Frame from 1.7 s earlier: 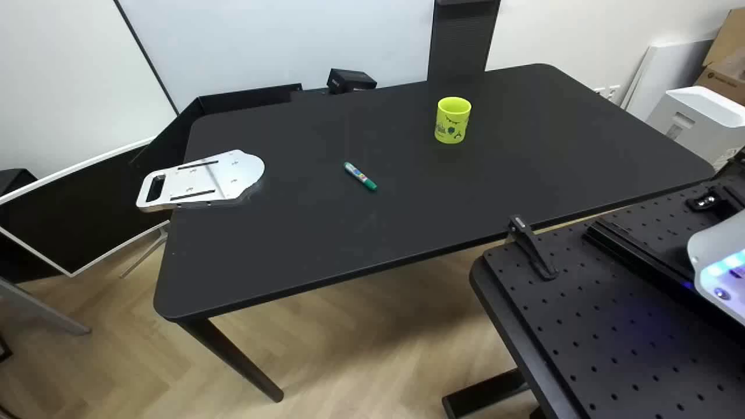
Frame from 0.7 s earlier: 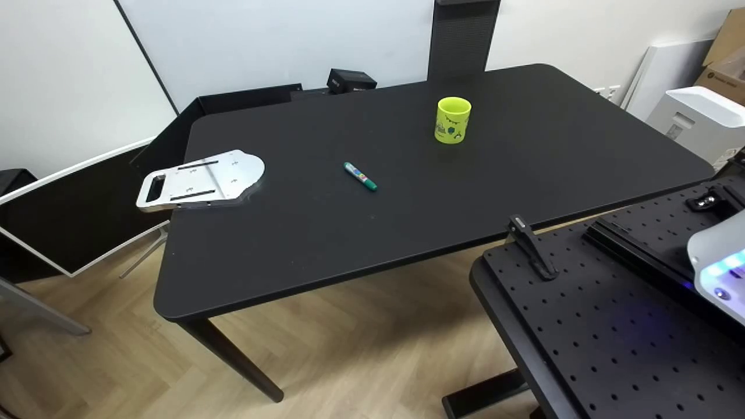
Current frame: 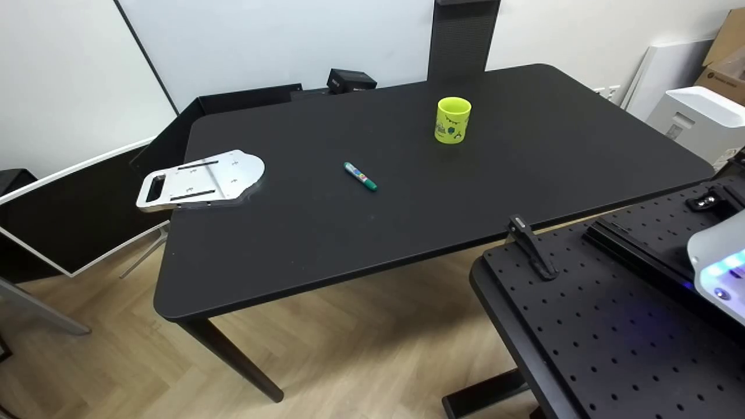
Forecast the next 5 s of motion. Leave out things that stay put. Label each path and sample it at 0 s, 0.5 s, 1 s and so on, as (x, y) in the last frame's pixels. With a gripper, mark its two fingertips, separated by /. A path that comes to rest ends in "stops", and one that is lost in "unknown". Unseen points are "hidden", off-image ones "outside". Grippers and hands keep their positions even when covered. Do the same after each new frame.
gripper: outside outside outside outside outside outside outside (462, 11)/(427, 19) (404, 40)/(368, 47) (384, 57)/(346, 62) (383, 56)/(345, 61)

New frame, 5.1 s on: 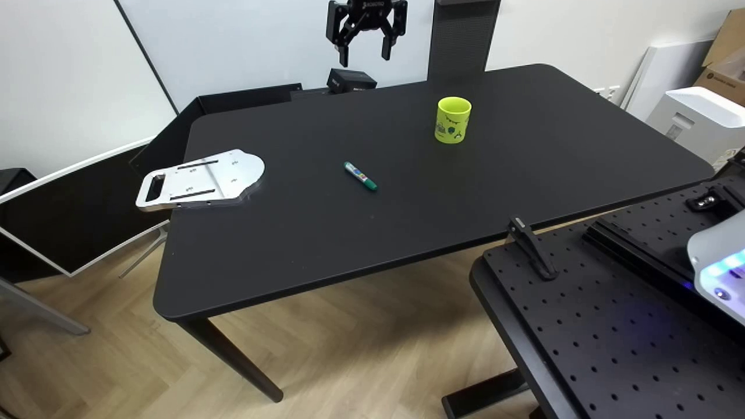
gripper: (383, 57)/(345, 63) (374, 79)/(338, 86) (369, 98)/(335, 107) (369, 119)/(337, 130) (366, 132)/(335, 145) (364, 134)/(333, 147) (366, 142)/(336, 155) (373, 161)/(344, 174) (367, 171)/(351, 178) (362, 171)/(355, 174) (372, 160)/(365, 162)

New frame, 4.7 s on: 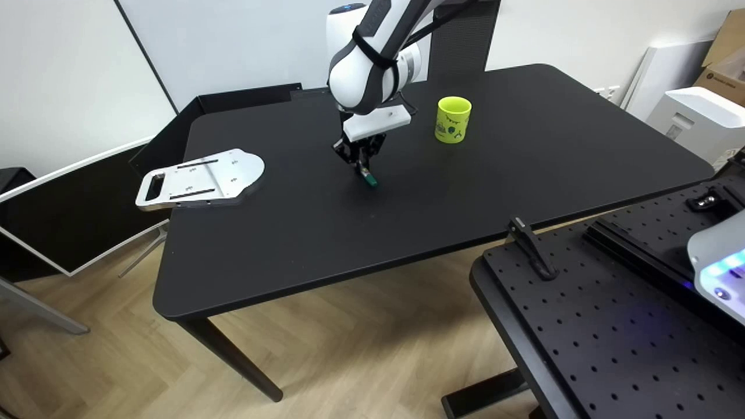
green-capped marker: (363, 172) (373, 161) (383, 150) (400, 143) (408, 137) (409, 128) (411, 119) (416, 111) (423, 101) (434, 99) (448, 99)
gripper: (365, 168)/(358, 170) (378, 155)/(371, 156) (384, 148)/(377, 149) (401, 142)/(394, 143) (410, 143)/(403, 142) (410, 137)/(403, 134) (412, 128)/(406, 124) (416, 119)/(409, 115) (422, 110)/(416, 105) (433, 105)/(427, 100) (447, 104)/(442, 99)

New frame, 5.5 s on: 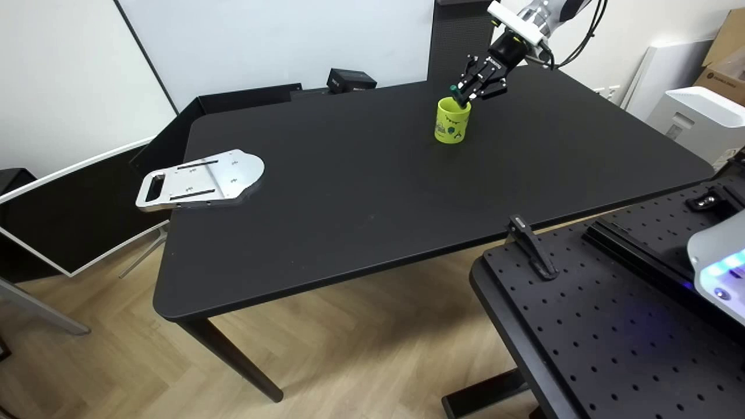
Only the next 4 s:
green-capped marker: (461, 100) (469, 101) (470, 100) (468, 100) (463, 99) (452, 109) (448, 111) (453, 120) (453, 122)
gripper: (460, 106)/(455, 101) (469, 108)/(464, 103) (470, 107)/(465, 102) (469, 105)/(464, 100) (463, 104)/(458, 99) (451, 113)/(446, 108) (451, 115)/(438, 101) (452, 107)/(431, 85) (452, 93)/(426, 74)

